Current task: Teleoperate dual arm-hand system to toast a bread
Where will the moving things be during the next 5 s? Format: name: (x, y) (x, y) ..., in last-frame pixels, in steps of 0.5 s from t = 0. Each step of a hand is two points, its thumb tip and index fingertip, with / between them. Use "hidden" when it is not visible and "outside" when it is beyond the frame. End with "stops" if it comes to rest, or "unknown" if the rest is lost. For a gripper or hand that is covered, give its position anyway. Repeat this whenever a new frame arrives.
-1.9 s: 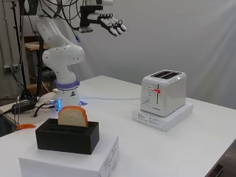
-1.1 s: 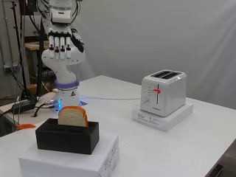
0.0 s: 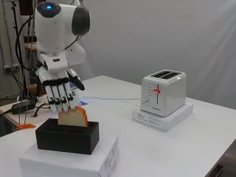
slice of bread: (73, 122) (73, 122) (80, 103) (94, 85) (140, 71) (173, 60) (173, 65) (171, 63) hidden hidden hidden
white paper ream: (70, 157) (70, 157) (68, 154) (66, 152) stops
five-fingered robot hand: (83, 90)/(73, 108) (81, 94)/(73, 114) (82, 85)/(78, 98) (92, 76)/(93, 82) (133, 65)/(142, 69) (165, 56)/(178, 58) (166, 62)/(180, 64) (164, 59)/(177, 60) (165, 64)/(177, 65) (165, 69)/(177, 70) (166, 74)/(176, 74)

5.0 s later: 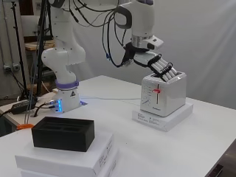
slice of bread: hidden (169, 76) (169, 76) (169, 76) (169, 77) (169, 78) (169, 79) (169, 79) (169, 79) (169, 81) (169, 83)
five-fingered robot hand: (166, 74)/(176, 74) (162, 89)/(173, 96) (161, 93)/(173, 99) (162, 96)/(171, 89) (159, 100)/(168, 93) (155, 105)/(164, 102) (153, 107)/(164, 107) (156, 105)/(170, 107) (155, 106)/(170, 107) (153, 108)/(165, 108) (153, 108)/(164, 106)

